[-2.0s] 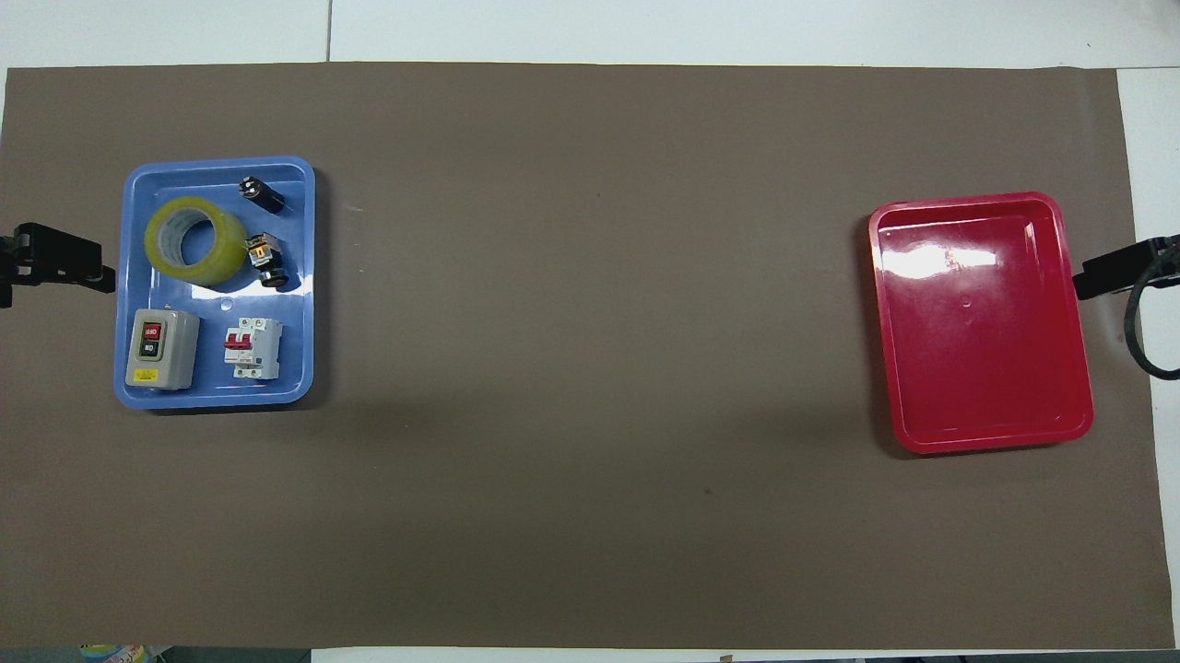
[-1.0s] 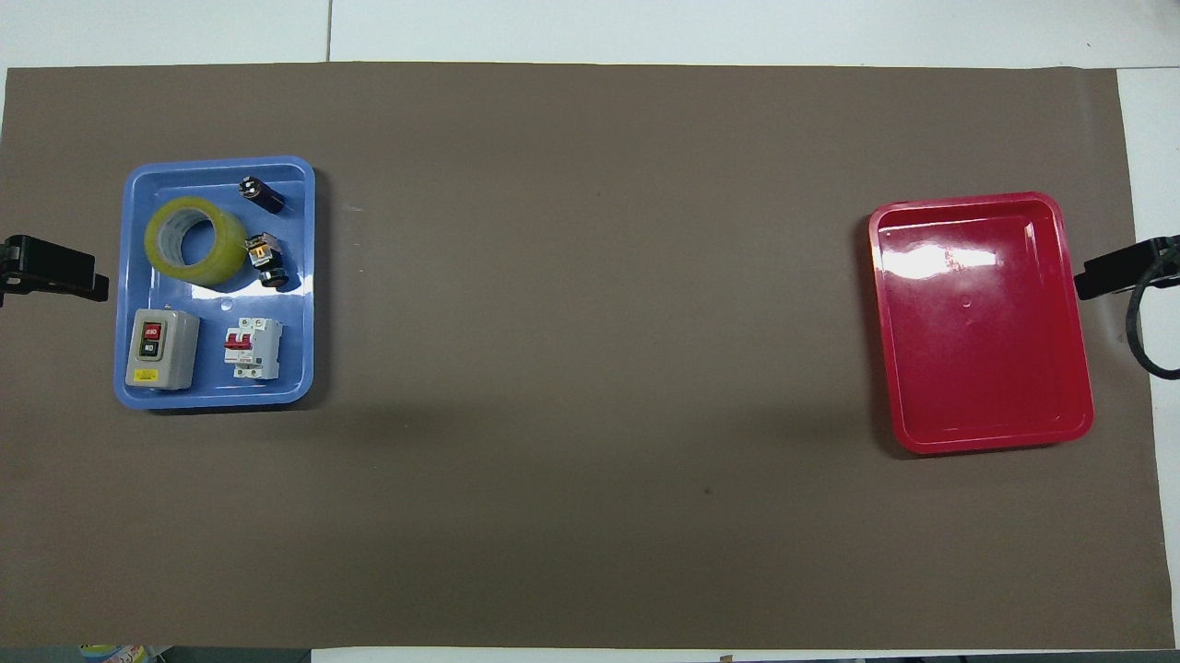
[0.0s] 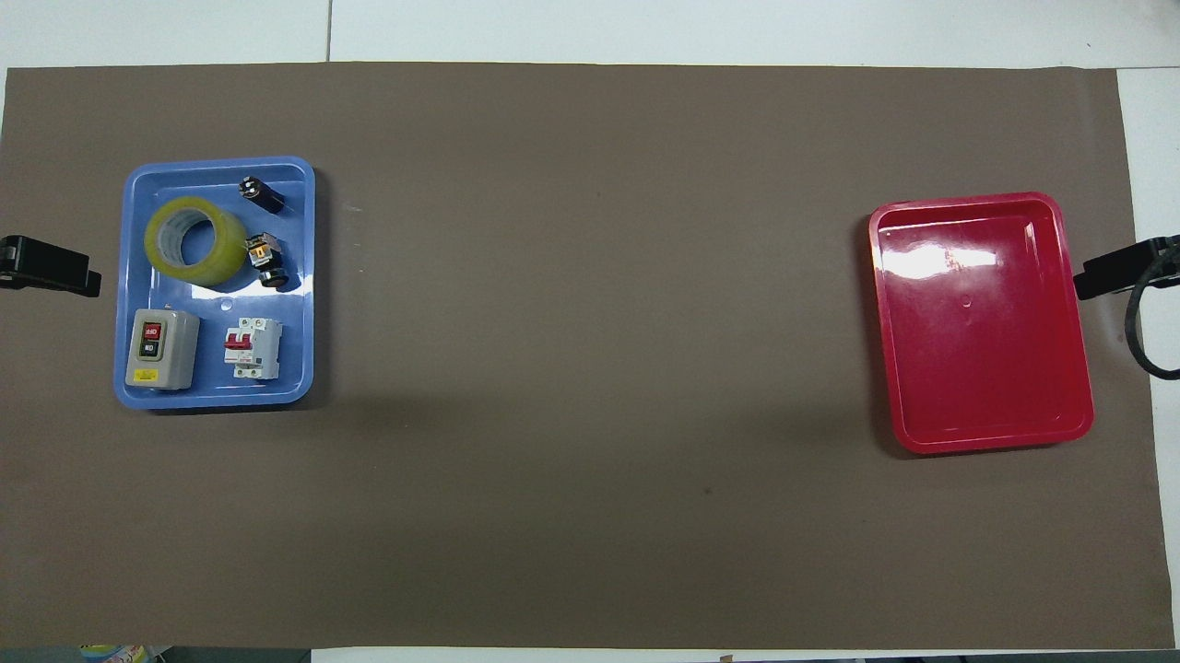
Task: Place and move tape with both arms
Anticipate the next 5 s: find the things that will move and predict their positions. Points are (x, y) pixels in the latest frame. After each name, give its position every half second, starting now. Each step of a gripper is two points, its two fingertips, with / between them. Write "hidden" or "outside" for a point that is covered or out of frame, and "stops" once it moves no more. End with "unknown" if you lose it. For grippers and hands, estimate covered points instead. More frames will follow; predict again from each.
yellow tape roll: (195, 241) (195, 241) (195, 241) (195, 241) (195, 241) (195, 241) (195, 241) (190, 234) (180, 225) (346, 236) (514, 276)
robot's left gripper: (81, 282)/outside (123, 233)/(40, 239) (154, 222)/(81, 229) (180, 222)/(111, 229) (186, 240)/(121, 248) (192, 242)/(130, 254) (190, 248)/(146, 257) (166, 242)/(151, 245) (143, 234)/(126, 238) (321, 244)/(305, 249) (497, 286)/(482, 291)

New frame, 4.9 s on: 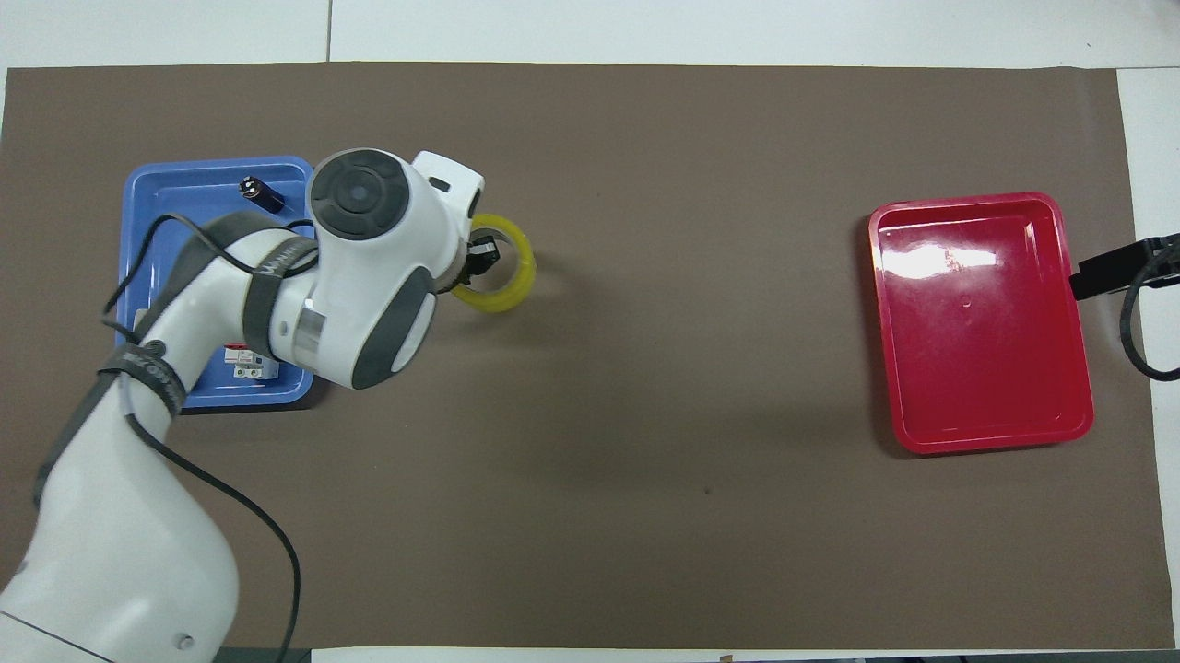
yellow tape roll: (489, 263) (596, 315) (596, 315) (596, 315) (596, 315) (596, 315) (596, 315) (627, 306) (780, 263) (945, 281) (986, 310)
robot's left gripper: (460, 272)/(445, 278) (562, 316)/(548, 320) (578, 302)/(536, 318) (454, 277)/(380, 301) (231, 272)/(146, 290) (81, 271)/outside (70, 283)/outside (78, 286)/outside stops
robot's right gripper: outside/(1083, 284) outside/(1083, 284) outside/(1083, 284) (1056, 260)/(963, 273) (749, 277)/(675, 287) (673, 298)/(610, 311) (649, 300)/(608, 310) (643, 302)/(630, 305) (805, 237)/(789, 242) (1001, 254)/(986, 260) (1032, 286)/(1019, 293)

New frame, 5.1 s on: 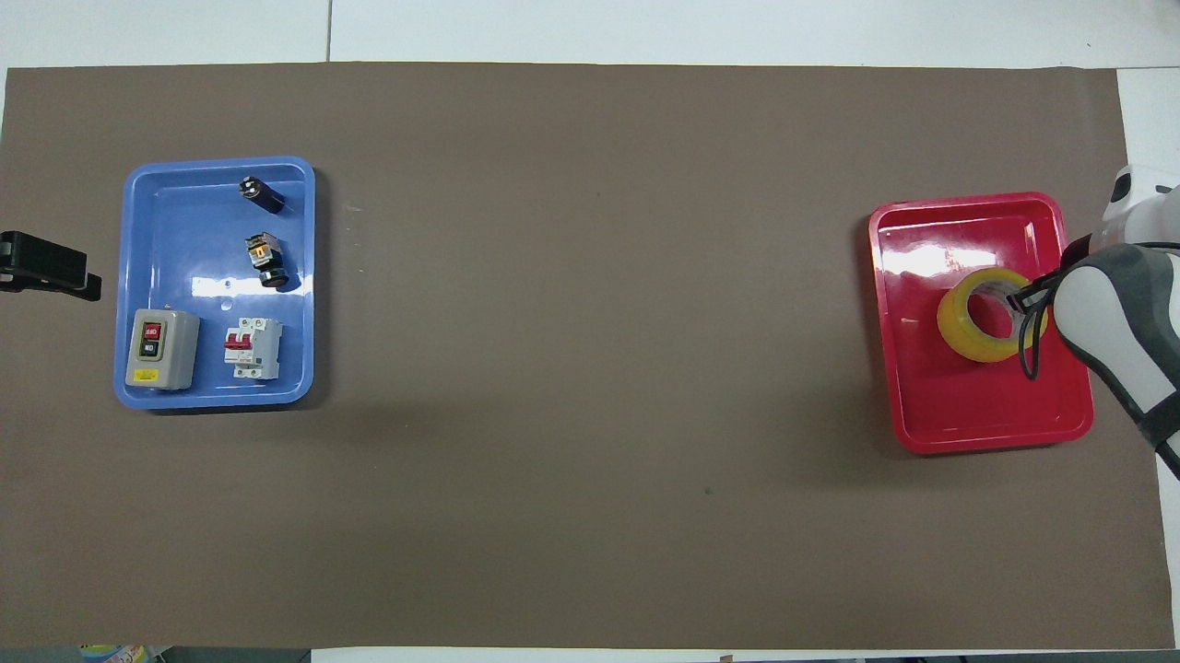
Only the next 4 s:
robot's right gripper: (1031, 290)/(1018, 297) (1017, 303)/(1003, 310) (1061, 261)/(1001, 296) (1114, 264)/(1030, 287) (1141, 279)/(1042, 291) (1178, 297)/(1077, 307) (1164, 303)/(1064, 315) (1178, 291)/(1077, 302) outside/(1098, 295)

